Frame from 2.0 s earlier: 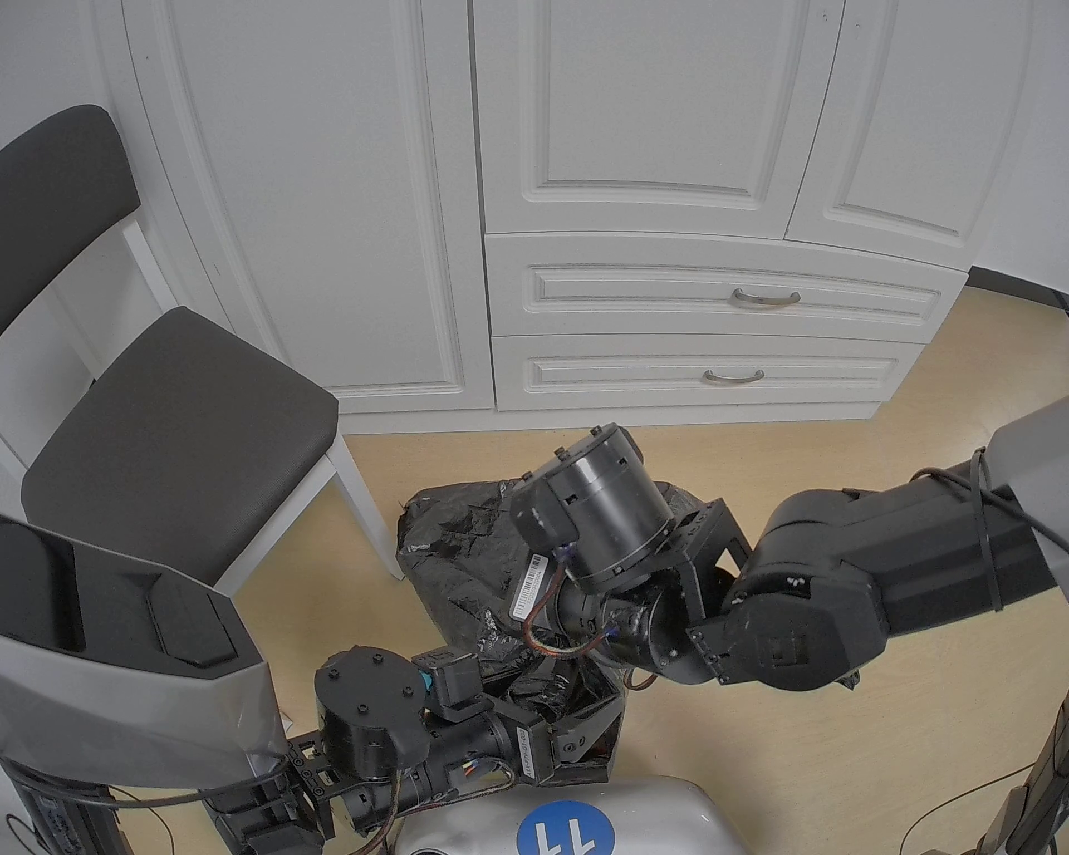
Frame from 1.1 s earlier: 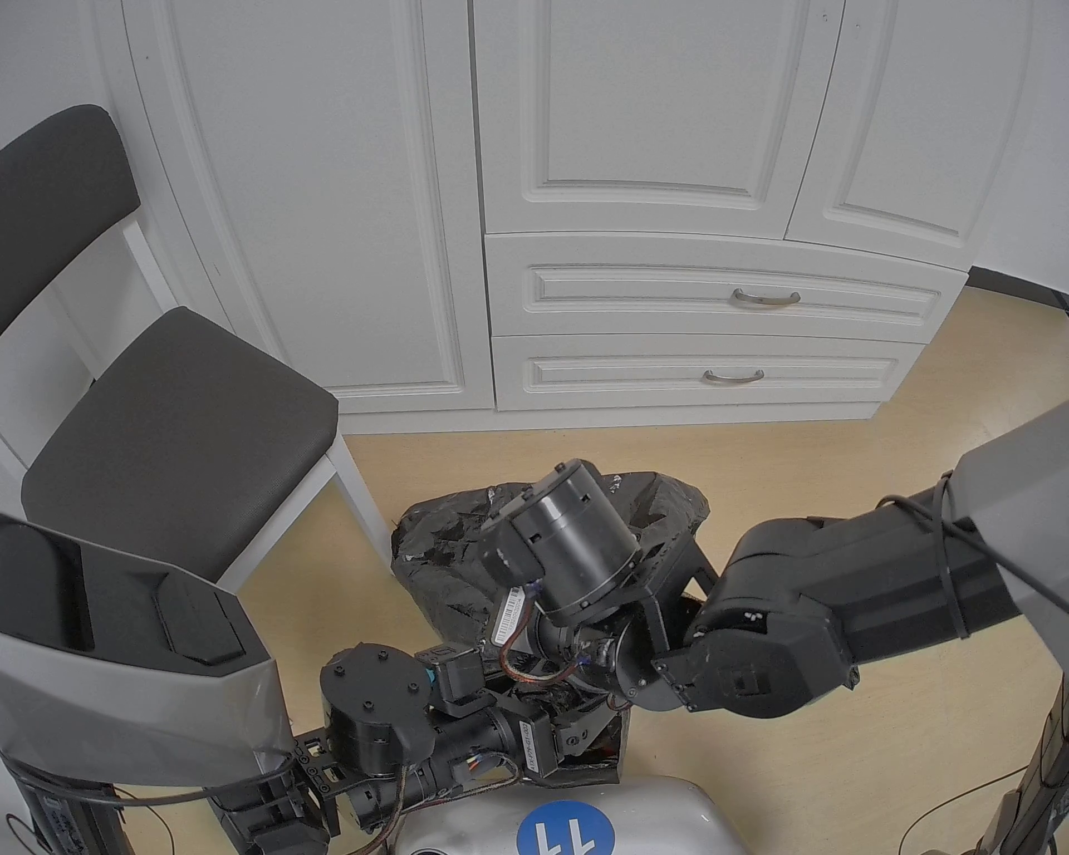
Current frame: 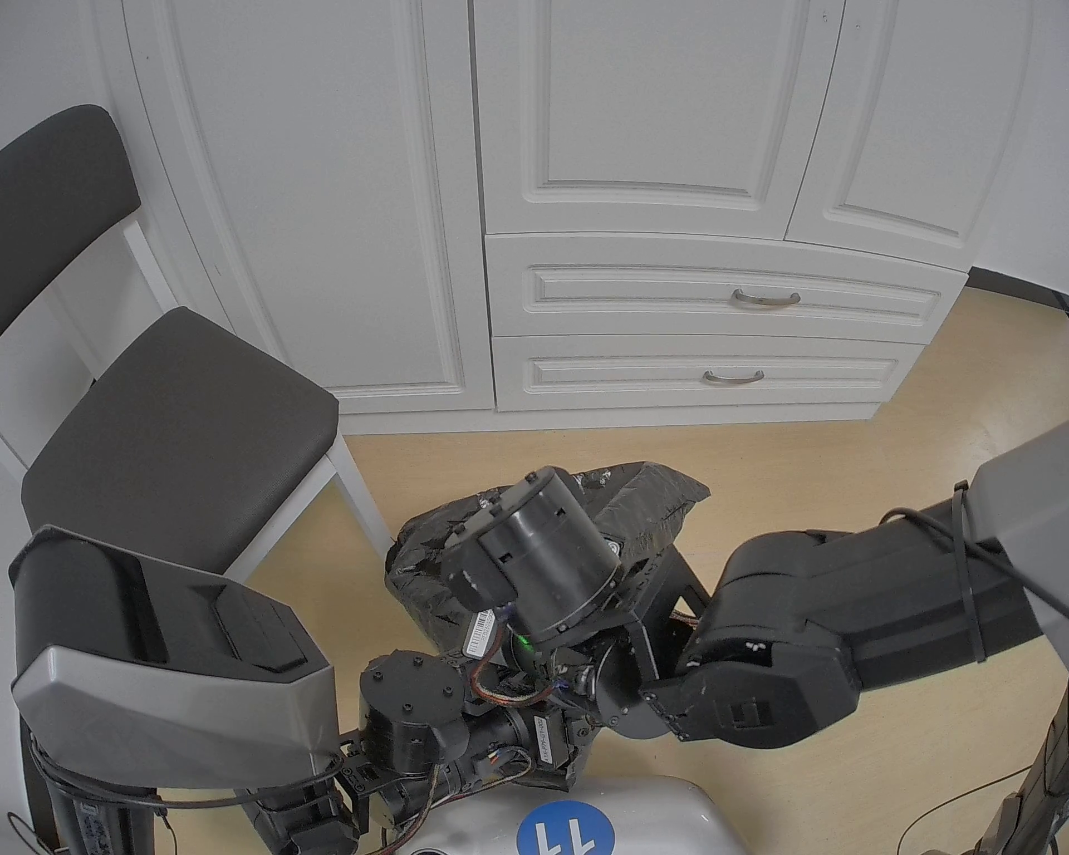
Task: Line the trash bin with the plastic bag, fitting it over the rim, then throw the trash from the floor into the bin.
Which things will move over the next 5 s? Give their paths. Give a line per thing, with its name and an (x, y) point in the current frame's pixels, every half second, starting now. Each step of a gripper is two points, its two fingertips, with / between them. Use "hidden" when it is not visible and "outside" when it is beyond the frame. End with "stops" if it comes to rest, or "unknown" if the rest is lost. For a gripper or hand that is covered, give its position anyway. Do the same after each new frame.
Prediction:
black plastic bag: (543, 588) (545, 588) (550, 594) (550, 593) (550, 592) (556, 578) (575, 566) (581, 578) (558, 580) (543, 581) (521, 577)
robot's left gripper: (529, 669)/(616, 688) (529, 670)/(602, 685) (561, 677)/(567, 678) (559, 672)/(564, 673) (558, 669)/(563, 670) (563, 643)/(568, 644) (587, 601)/(593, 602) (598, 626)/(603, 626) (551, 602)/(555, 600) (524, 606)/(527, 605) (486, 610)/(489, 610)
robot's right gripper: (509, 615)/(514, 616) (525, 601)/(530, 603) (528, 594)/(549, 600) (526, 567)/(640, 590) (580, 598)/(697, 593) (653, 578)/(765, 562) (709, 517)/(811, 517) (727, 479)/(824, 489) (744, 472)/(827, 482) (779, 466)/(784, 467) (738, 495)/(742, 496)

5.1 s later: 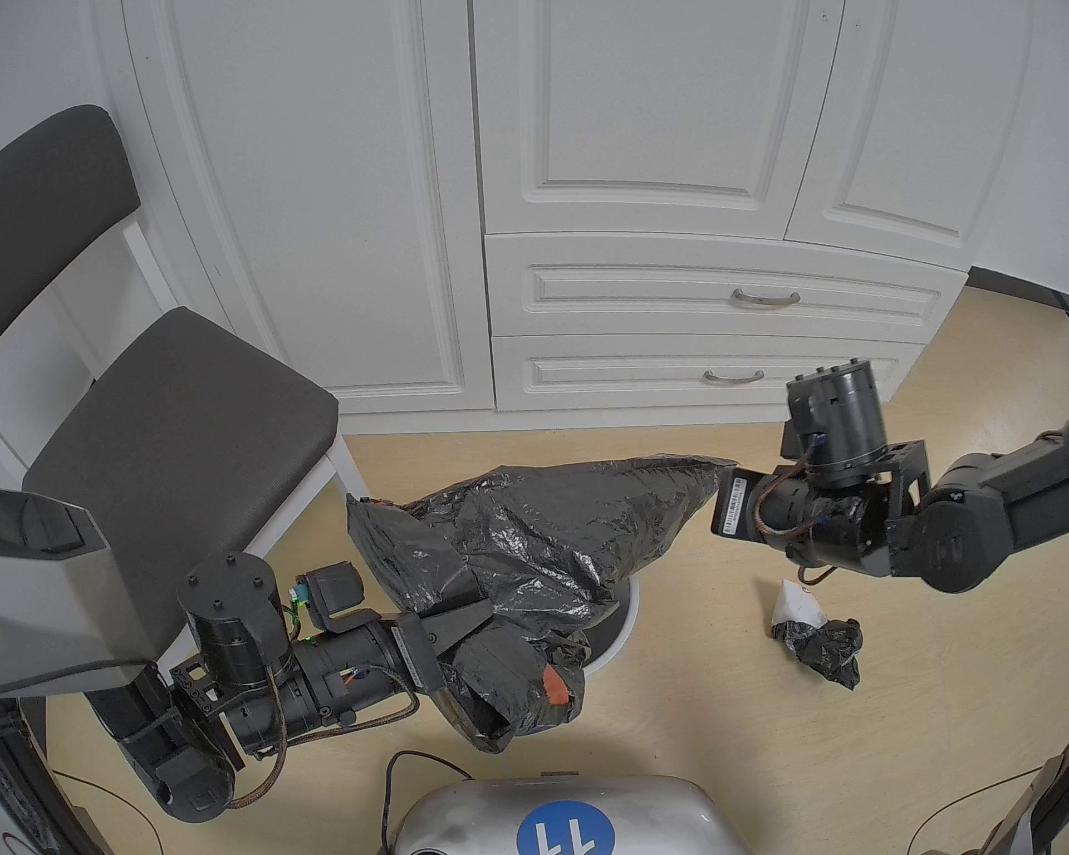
black plastic bag: (516, 576) (502, 578) (483, 595) (469, 600) (465, 589) (460, 584) (451, 594) (456, 605) (473, 612) (502, 608) (534, 602)
robot's left gripper: (484, 610)/(487, 609) (479, 608)/(482, 608) (473, 610)/(477, 610) (467, 607)/(471, 608) (435, 597)/(439, 598) (426, 599)/(430, 600) (431, 606)/(435, 607) (460, 637)/(464, 638) (468, 639)/(472, 640) (480, 628)/(484, 630) (544, 608)/(549, 609)
robot's right gripper: (723, 502)/(728, 503) (625, 531)/(629, 532) (541, 589)/(544, 590) (539, 578)/(543, 579) (627, 491)/(631, 493) (634, 501)/(637, 502) (587, 559)/(590, 560) (566, 594)/(570, 596) (624, 535)/(628, 536) (654, 502)/(658, 503) (640, 524)/(644, 526)

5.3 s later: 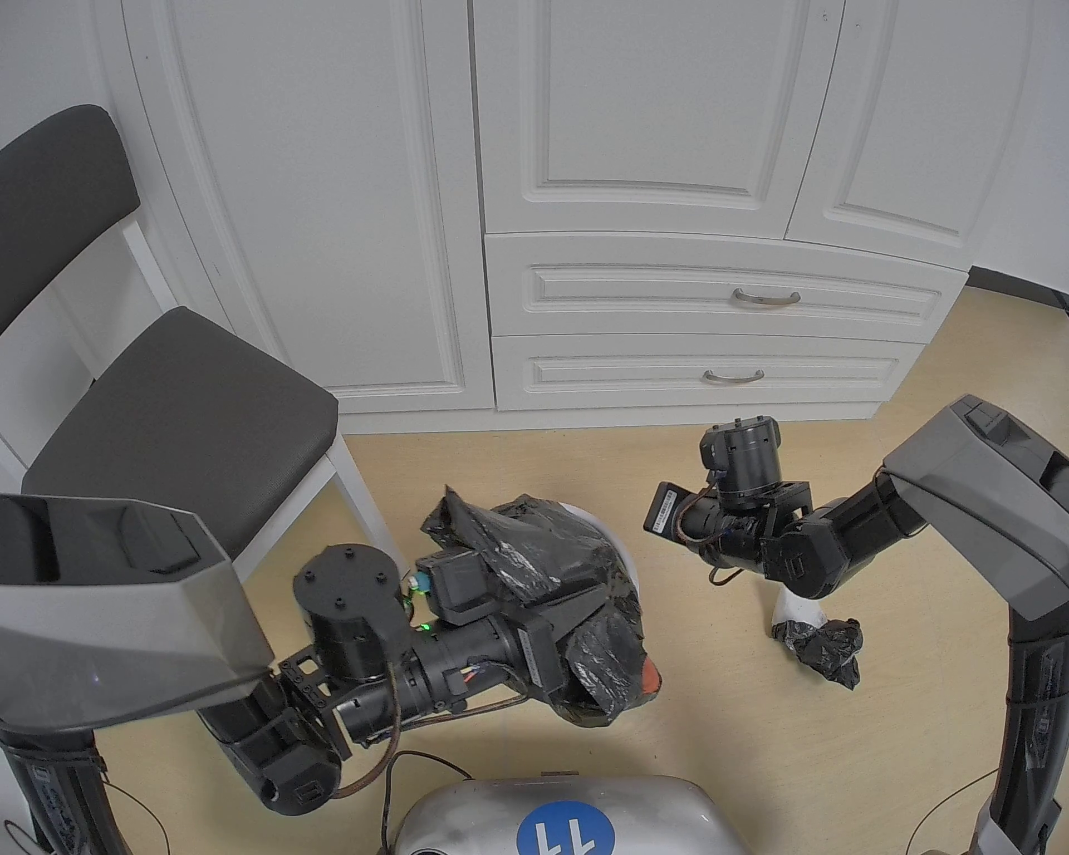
robot's left gripper: (596, 592)/(600, 593) (615, 570)/(619, 570) (589, 525)/(593, 525) (564, 572)/(576, 571) (498, 575)/(572, 584) (433, 572)/(515, 605) (392, 547)/(477, 581) (384, 543)/(468, 577) (385, 545)/(469, 579) (390, 555)/(473, 592) (420, 559)/(503, 597)
robot's right gripper: (655, 514)/(659, 515) (684, 483)/(687, 485) (690, 468)/(693, 470) (682, 475)/(685, 477) (653, 511)/(657, 511) (614, 557)/(618, 557) (564, 561)/(630, 548) (547, 613)/(641, 581) (575, 591)/(658, 568) (605, 530)/(610, 529) (595, 501)/(599, 500)

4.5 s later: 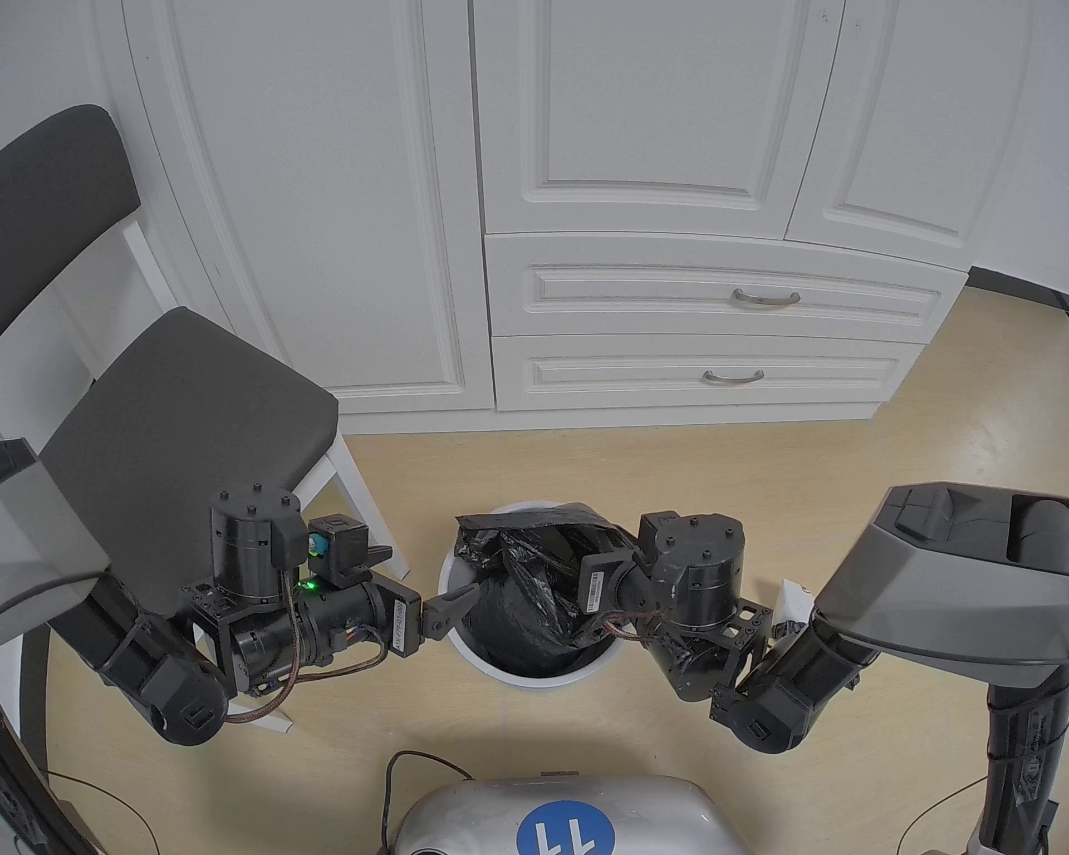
black plastic bag: (541, 588) (537, 585) (533, 582) (530, 584) (534, 595) (536, 613) (543, 613) (553, 615) (553, 615) (554, 614) (565, 605)
robot's left gripper: (390, 555)/(473, 592) (420, 559)/(503, 597) (452, 572)/(535, 593) (467, 579)/(537, 592) (491, 599)/(496, 601) (460, 621)/(465, 623) (466, 616)/(471, 617) (475, 618)/(480, 619) (475, 620)/(480, 621) (476, 623)/(481, 624) (469, 611)/(473, 612)
robot's right gripper: (605, 530)/(610, 529) (595, 501)/(599, 500) (582, 523)/(587, 522) (578, 529)/(583, 529) (600, 538)/(606, 538) (627, 630)/(632, 628) (592, 646)/(681, 587) (567, 567)/(650, 493) (550, 596)/(614, 513) (558, 567)/(604, 508) (641, 531)/(644, 528)

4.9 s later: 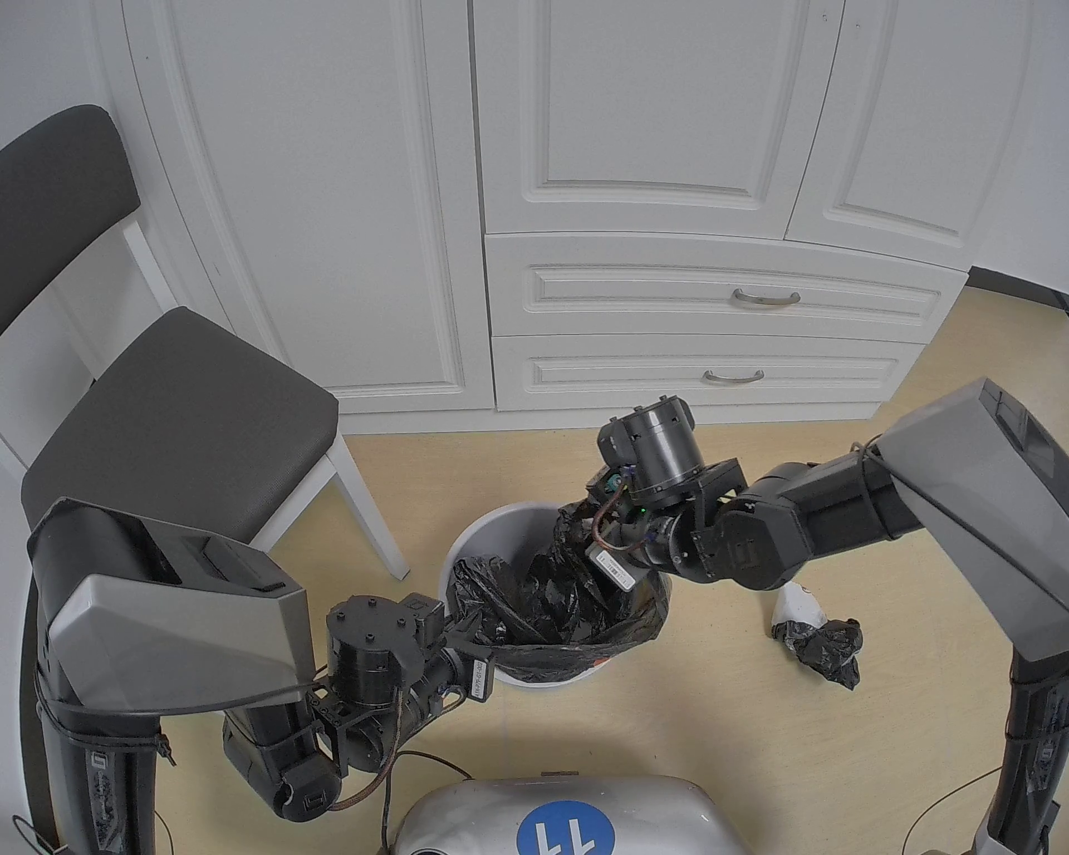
black plastic bag: (563, 604) (571, 608) (562, 611) (552, 615) (544, 621) (541, 635) (538, 648) stops
robot's left gripper: (472, 614)/(477, 616) (465, 589)/(469, 591) (441, 559)/(446, 559) (437, 594)/(442, 595) (443, 609)/(447, 610) (420, 646)/(424, 647) (423, 654)/(427, 656) (432, 629)/(436, 631) stops
robot's right gripper: (618, 525)/(622, 521) (728, 573)/(732, 569) (673, 631)/(677, 627) (668, 606)/(672, 604) (679, 602)/(683, 600) (686, 658)/(690, 656) (664, 697)/(681, 686) (652, 711)/(723, 663) (652, 684)/(726, 619) (541, 611)/(614, 544) (508, 654)/(568, 587)

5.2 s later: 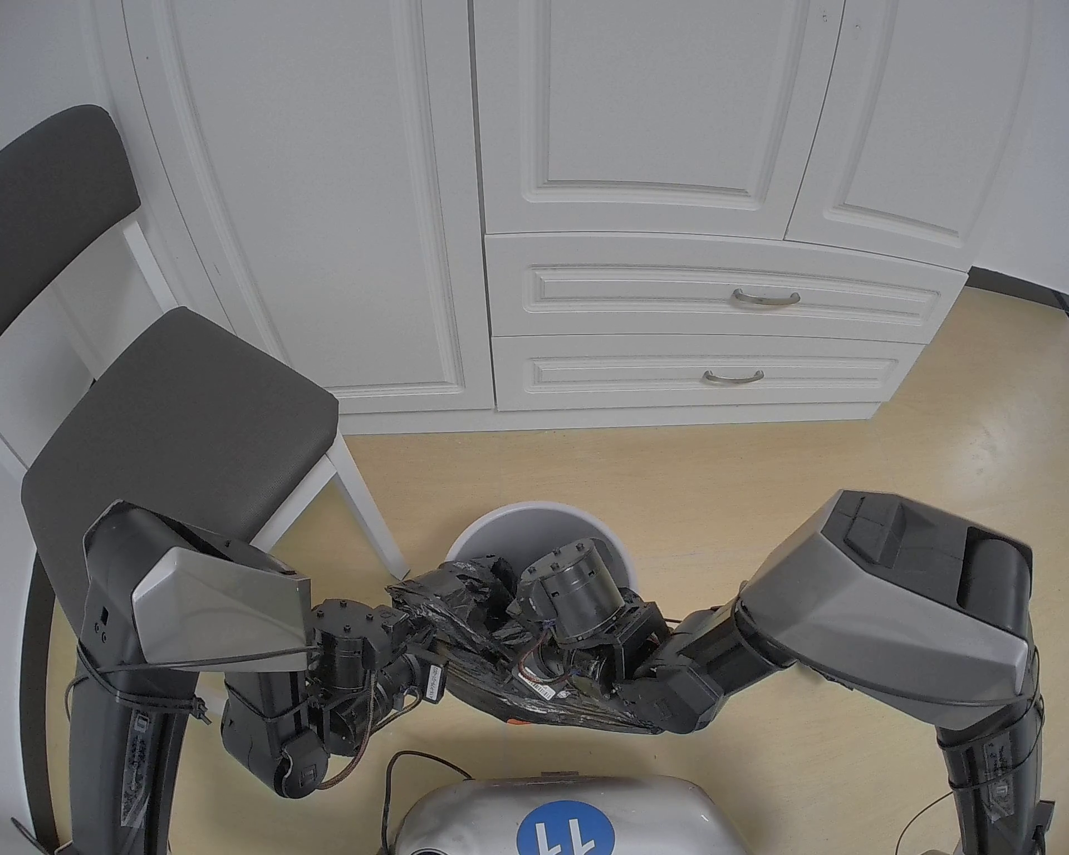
black plastic bag: (536, 648) (540, 647) (546, 637) (548, 617) (548, 600) (545, 598) (545, 598) (547, 595) stops
robot's left gripper: (425, 629)/(429, 631) (425, 630)/(429, 632) (427, 636)/(431, 637) (436, 616)/(440, 618) (436, 595)/(440, 596) (437, 594)/(441, 594) (436, 594)/(440, 595) (436, 596)/(440, 597) (435, 598)/(439, 600) (436, 600)/(440, 601) (432, 619)/(436, 621)
robot's right gripper: (504, 660)/(562, 595) (521, 629)/(530, 620) (558, 550)/(561, 547) (579, 493)/(582, 491) (584, 458)/(590, 453) (553, 522)/(621, 468) (558, 586)/(626, 528) (606, 562)/(611, 558) (650, 531)/(653, 528) (642, 529)/(663, 518) (633, 543)/(704, 501)

